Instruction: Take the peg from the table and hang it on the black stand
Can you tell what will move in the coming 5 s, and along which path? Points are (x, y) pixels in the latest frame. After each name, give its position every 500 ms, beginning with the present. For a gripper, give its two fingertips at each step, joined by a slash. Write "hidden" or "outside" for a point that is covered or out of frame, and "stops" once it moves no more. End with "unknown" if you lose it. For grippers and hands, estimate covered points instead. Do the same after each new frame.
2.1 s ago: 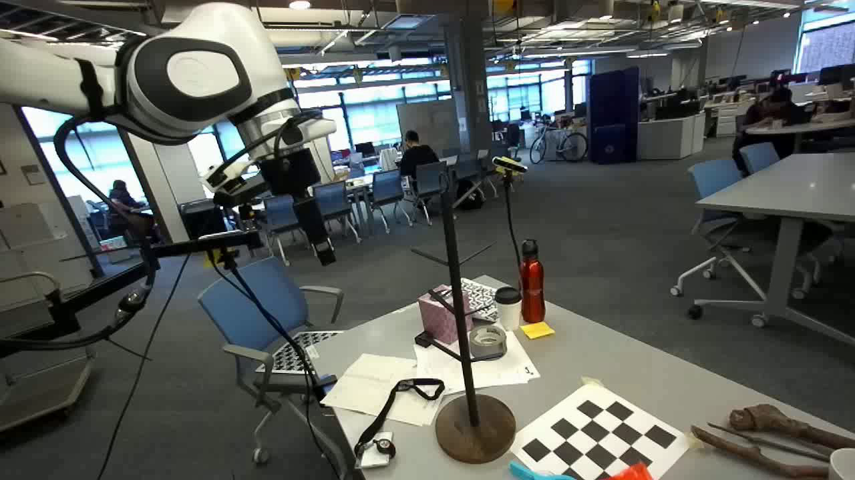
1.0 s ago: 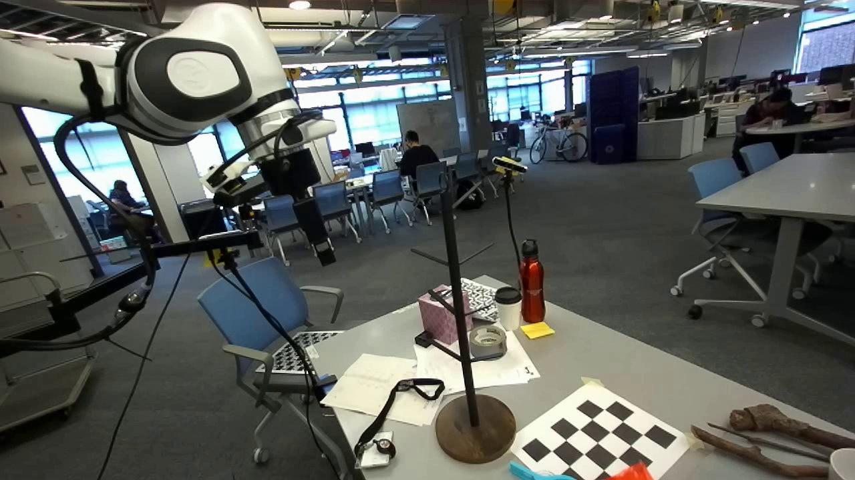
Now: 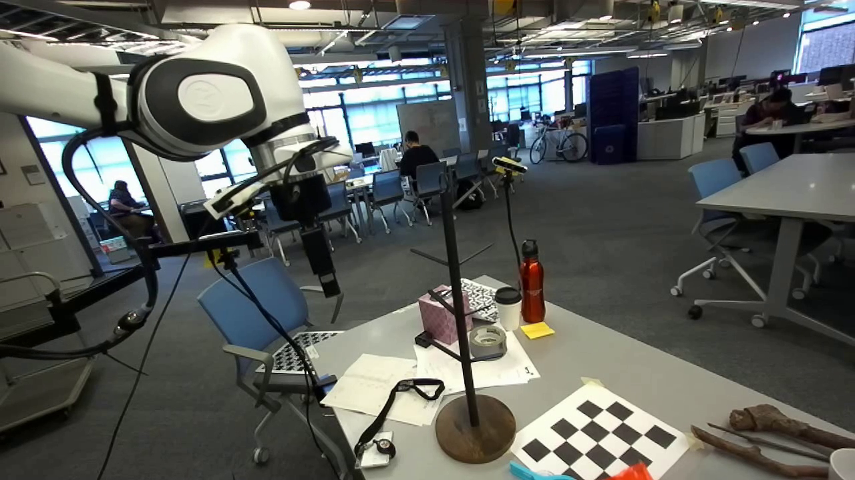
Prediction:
gripper: (333, 294)/(329, 275) (336, 312)/(333, 290) (336, 314)/(334, 291) (354, 334)/(353, 308) (403, 360)/(401, 325) (417, 376)/(417, 338) (421, 388)/(420, 349) (450, 430)/(447, 385) (477, 475)/(473, 423) (482, 473)/(478, 423) outside/(479, 435)

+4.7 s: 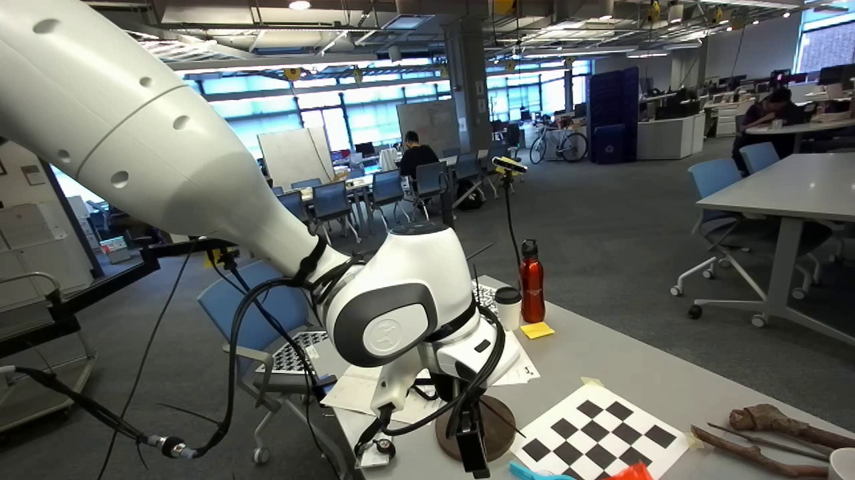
blue plastic peg: (544, 477) (544, 477) (544, 477) (544, 477) (544, 477) (544, 477) (544, 477) (545, 477) (553, 474) (559, 458) (553, 426)
gripper: (482, 474)/(478, 423) outside/(483, 441) outside/(502, 446) outside/(516, 449) outside/(524, 452) outside/(528, 461) outside/(535, 462) outside/(541, 475) outside/(550, 478) outside/(554, 451) (562, 449)/(548, 420)

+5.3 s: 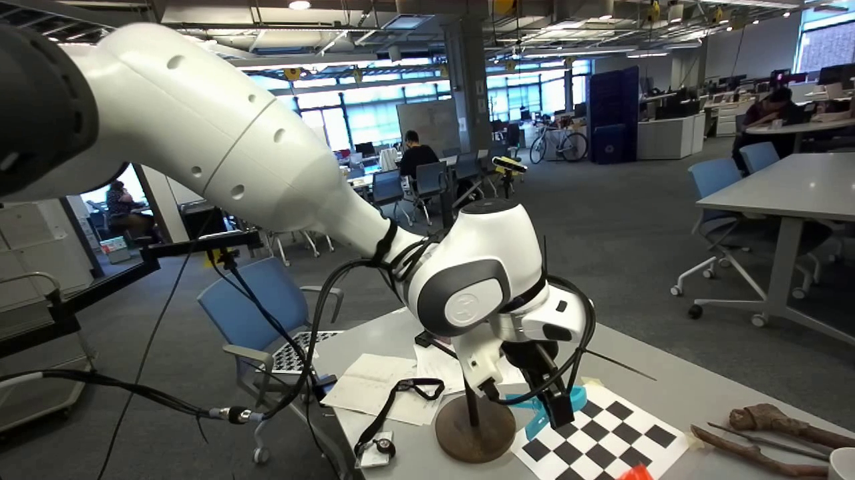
blue plastic peg: (549, 405) (547, 384) (544, 381) (550, 373) (550, 351) (531, 333) (506, 317) (497, 318) (496, 320) (492, 316) (488, 312)
gripper: (558, 427)/(541, 400) (557, 403)/(537, 377) (555, 401)/(535, 376) (561, 395)/(541, 368) (568, 372)/(547, 345) (537, 349)/(519, 321) (513, 336)/(496, 307) (501, 337)/(487, 307) (500, 340)/(486, 310) (499, 334)/(484, 304) (490, 328)/(475, 299)

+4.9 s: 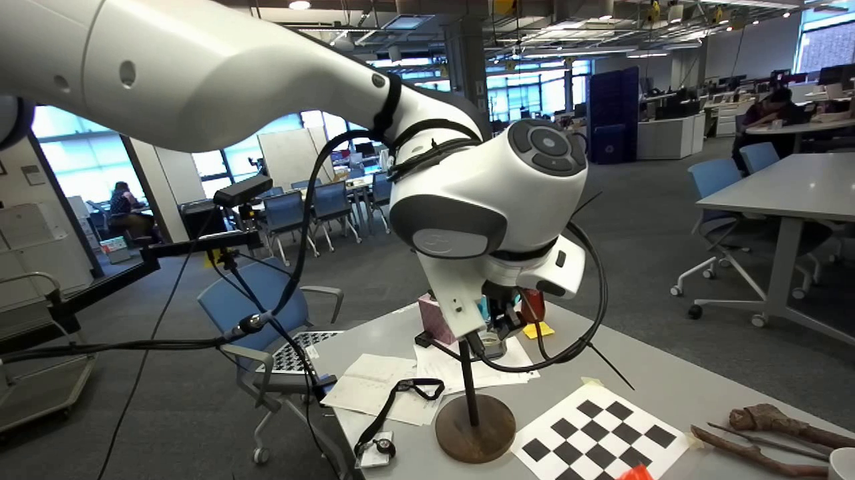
blue plastic peg: (489, 312) (480, 310) (478, 305) (477, 303) (474, 306) (472, 308) (471, 308) (470, 308) (466, 321) (466, 336) (468, 337)
gripper: (492, 328)/(477, 298) (487, 330)/(473, 300) (487, 326)/(472, 297) (488, 325)/(473, 296) (480, 330)/(465, 301) (479, 332)/(464, 303) (478, 330)/(463, 301) (478, 330)/(463, 301) (479, 331)/(462, 300) (484, 336)/(460, 293) (486, 335)/(462, 292)

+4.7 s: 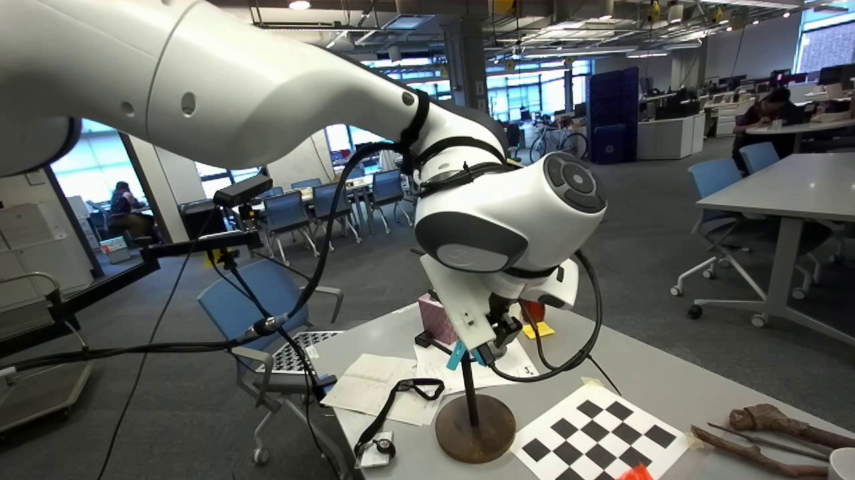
gripper: (484, 336)/(460, 293) (492, 336)/(467, 293) (508, 333)/(475, 292) (513, 309)/(475, 271) (524, 283)/(483, 251) (510, 278)/(470, 246) (493, 280)/(457, 248) (482, 281)/(448, 249) (466, 285)/(435, 252) (454, 291)/(425, 256) (453, 292)/(423, 257)

